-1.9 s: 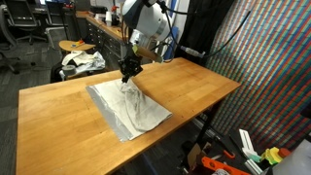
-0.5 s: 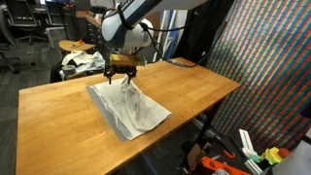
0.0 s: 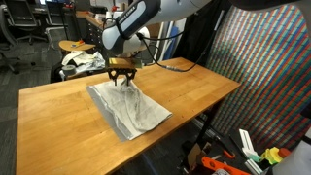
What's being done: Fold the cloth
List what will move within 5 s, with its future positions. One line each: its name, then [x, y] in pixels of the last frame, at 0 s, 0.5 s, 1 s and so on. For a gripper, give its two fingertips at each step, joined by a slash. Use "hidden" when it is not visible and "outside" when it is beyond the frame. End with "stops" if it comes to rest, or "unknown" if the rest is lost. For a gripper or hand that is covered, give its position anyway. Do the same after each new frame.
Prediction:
off-white cloth: [131, 105] [131, 105] [131, 105] [131, 105] [129, 104] [127, 104] stops
gripper: [127, 85]/[116, 85] [124, 84]/[122, 84] [124, 84]/[123, 84] [121, 80]/[120, 80] [108, 78]/[108, 78] [93, 76]/[92, 76] [86, 75]/[85, 75] [84, 75]/[84, 75] [91, 74]/[90, 74] [101, 81]/[96, 79] [113, 75]/[99, 71]

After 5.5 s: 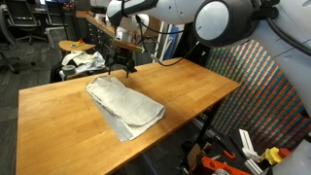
gripper: [127, 78]/[111, 75] [127, 83]/[112, 81] [127, 81]/[113, 80] [134, 77]/[120, 77] [140, 77]/[127, 77] [153, 69]/[140, 70] [160, 77]/[150, 79] [155, 93]/[145, 98] [144, 110]/[131, 119] [140, 116]/[126, 128] [140, 121]/[133, 128]

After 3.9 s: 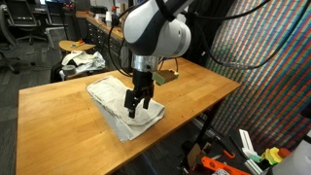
gripper: [145, 109]/[133, 117] [139, 115]/[126, 128] [140, 121]/[133, 128] [137, 125]/[137, 125] [134, 128]/[134, 128] [131, 129]/[130, 130] [126, 124]/[125, 124] [127, 123]/[126, 124] [142, 138]/[141, 139] [150, 135]/[141, 142] [139, 107]/[121, 116]

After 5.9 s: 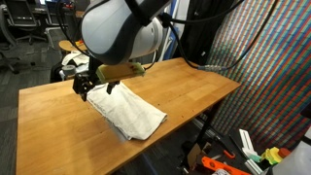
gripper: [107, 93]/[85, 99] [109, 90]/[85, 96] [107, 77]/[84, 87] [92, 85]/[68, 94] [92, 88]/[72, 93] [92, 94]/[81, 96] [91, 94]/[83, 95] [89, 92]/[87, 92] [90, 82]/[88, 83] [89, 81]/[87, 81] [95, 81]/[93, 80]

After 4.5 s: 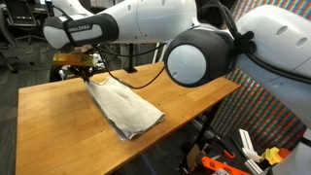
gripper: [89, 82]/[87, 81] [94, 80]/[92, 80] [96, 83]/[91, 82] [99, 78]/[85, 76] [107, 77]/[92, 77] [113, 80]/[98, 79] [116, 83]/[101, 82] [117, 82]/[104, 80] [121, 81]/[108, 79] [123, 79]/[110, 76] [120, 66]/[105, 64]

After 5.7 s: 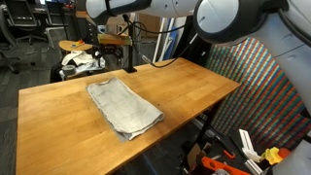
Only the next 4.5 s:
gripper: [117, 65]/[101, 66] [121, 68]/[105, 71] [120, 73]/[102, 78] [127, 90]/[107, 97] [130, 96]/[110, 103] [131, 94]/[113, 100] [129, 94]/[112, 100] [131, 95]/[116, 101] [132, 95]/[116, 100] [130, 93]/[114, 98]

